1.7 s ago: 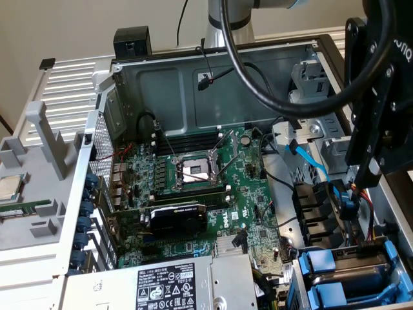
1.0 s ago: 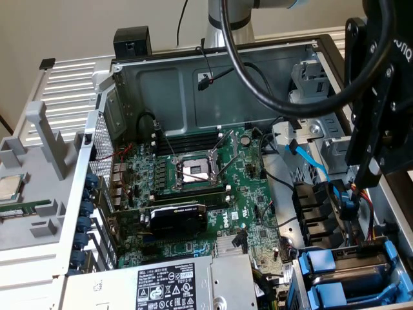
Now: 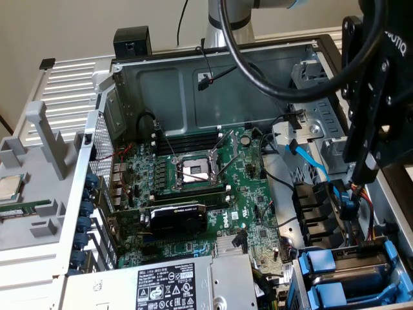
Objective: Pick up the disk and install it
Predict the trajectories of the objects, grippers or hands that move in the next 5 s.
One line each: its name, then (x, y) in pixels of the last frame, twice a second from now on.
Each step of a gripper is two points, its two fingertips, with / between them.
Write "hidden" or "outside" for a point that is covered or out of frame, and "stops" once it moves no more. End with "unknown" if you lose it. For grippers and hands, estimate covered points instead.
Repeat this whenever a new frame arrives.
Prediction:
black two-finger gripper: (362, 183)/(350, 160) (360, 188)/(349, 160) (357, 193)/(344, 160) (352, 198)/(338, 161) (351, 204)/(339, 164) (349, 209)/(339, 168) (348, 215)/(340, 171) (348, 217)/(341, 174) (348, 218)/(343, 175) (349, 218)/(343, 178) (350, 218)/(343, 182)

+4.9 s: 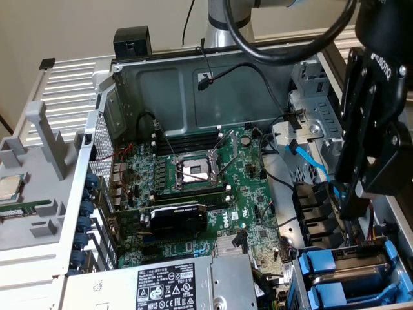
black two-finger gripper: (350, 218)/(343, 181) (350, 221)/(342, 185) (351, 224)/(342, 190) (351, 227)/(342, 194) (350, 228)/(341, 197) (349, 226)/(340, 199) (348, 225)/(340, 199) (347, 225)/(338, 200) (345, 223)/(338, 200) stops

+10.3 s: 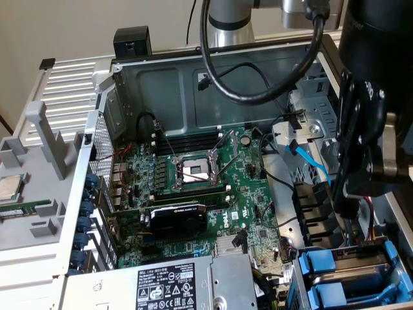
black two-finger gripper: (346, 217)/(339, 197) (346, 220)/(340, 200) (347, 223)/(341, 202) (348, 225)/(343, 204) (349, 226)/(343, 205) (350, 228)/(344, 206) (350, 230)/(344, 207) stops

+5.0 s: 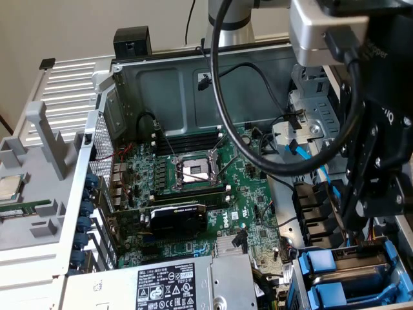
black two-finger gripper: (353, 231)/(347, 209) (353, 232)/(347, 210) (353, 234)/(348, 212) (354, 236)/(348, 214) (353, 238)/(348, 216) (353, 240)/(347, 218) (353, 242)/(347, 220) (353, 244)/(347, 223) (353, 247)/(347, 227) (353, 249)/(347, 230) (354, 249)/(348, 231)

